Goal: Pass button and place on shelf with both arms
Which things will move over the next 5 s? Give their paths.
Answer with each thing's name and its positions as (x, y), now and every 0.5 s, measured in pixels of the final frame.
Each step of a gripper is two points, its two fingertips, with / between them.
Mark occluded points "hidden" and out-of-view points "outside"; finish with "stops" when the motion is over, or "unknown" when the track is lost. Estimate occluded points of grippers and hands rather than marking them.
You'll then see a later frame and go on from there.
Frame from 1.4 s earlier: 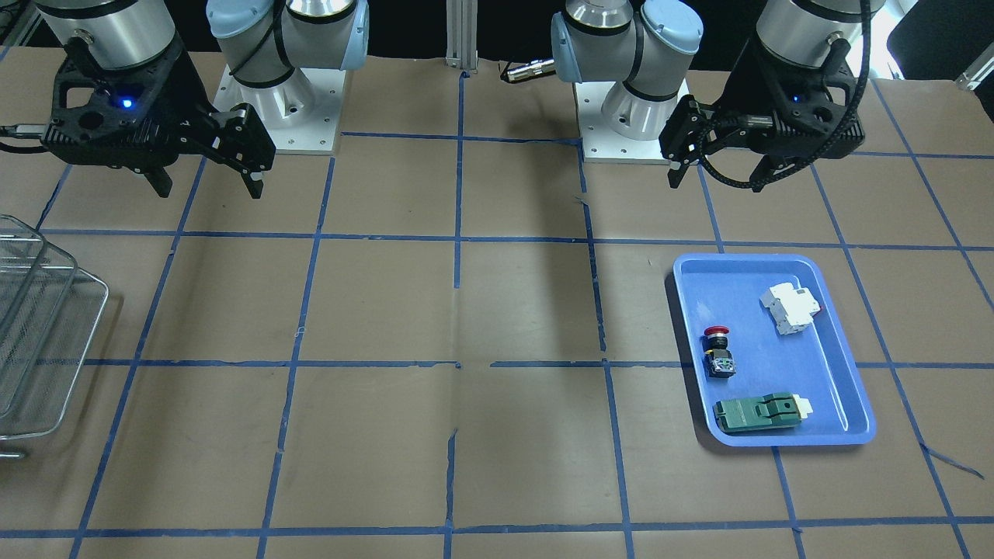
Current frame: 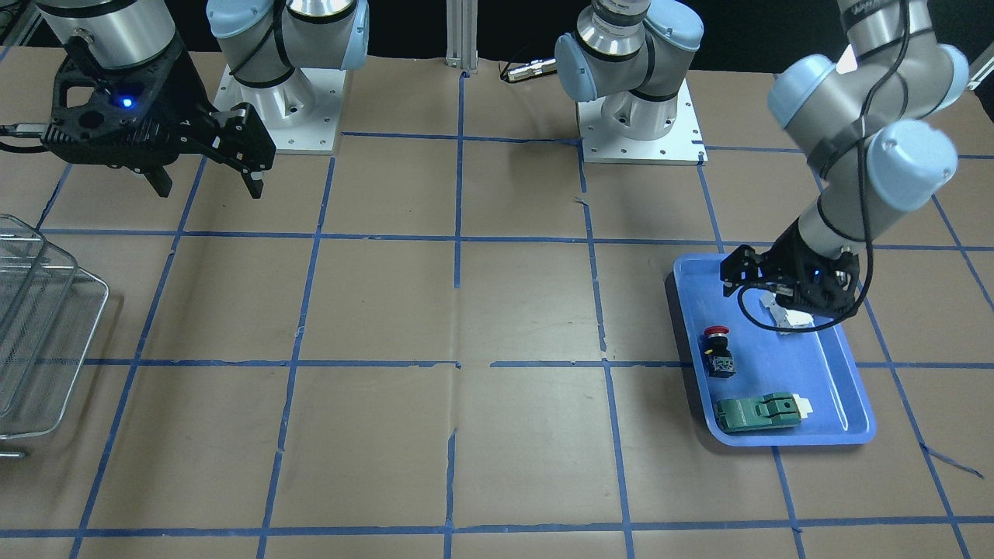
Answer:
red-capped black push button: (718, 351) (718, 351) (718, 351) (719, 350) (724, 346) (663, 319) (568, 274) (491, 223) (419, 176) stops
robot's left gripper: (784, 302)/(728, 291) (771, 340)/(718, 328) (755, 344)/(705, 337) (748, 344)/(704, 338) (737, 339)/(716, 336) (699, 308)/(679, 302) (546, 255)/(528, 246) (414, 188)/(402, 175) (412, 164)/(412, 146) (413, 171)/(412, 152) (411, 173)/(409, 154)
robot's right gripper: (257, 197)/(174, 196) (257, 197)/(174, 196) (257, 197)/(174, 196) (257, 197)/(174, 196) (257, 197)/(174, 196) (257, 197)/(173, 196) (257, 197)/(173, 196) (255, 199)/(171, 198) (292, 203)/(215, 212) (375, 207)/(315, 227) (421, 198)/(363, 219)

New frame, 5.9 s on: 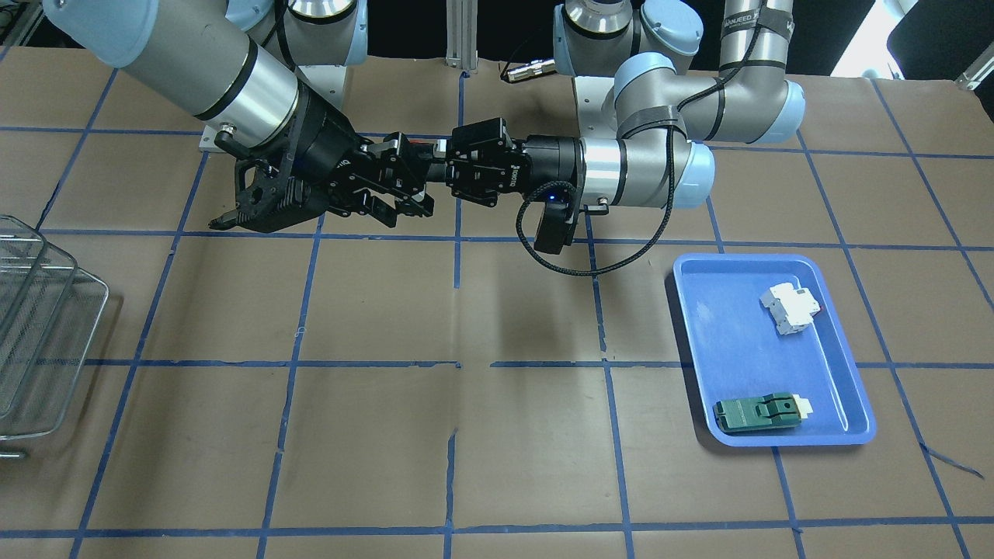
red-capped black push button: (418, 180) (418, 180) (415, 181) (386, 186) (356, 191) (188, 189) (0, 185) hidden hidden hidden hidden
robot's left gripper: (410, 171)/(408, 154) (411, 172)/(409, 156) (411, 171)/(409, 155) (414, 173)/(411, 143) (446, 202)/(437, 160) (563, 279)/(534, 255) (675, 257)/(616, 251) (723, 206)/(646, 209) (728, 205)/(652, 208) (738, 204)/(666, 205) (744, 202)/(672, 204)
robot's right gripper: (434, 209)/(393, 222) (436, 207)/(405, 217) (435, 208)/(405, 217) (427, 212)/(397, 221) (403, 221)/(373, 229) (220, 228)/(182, 233) outside outside outside outside outside

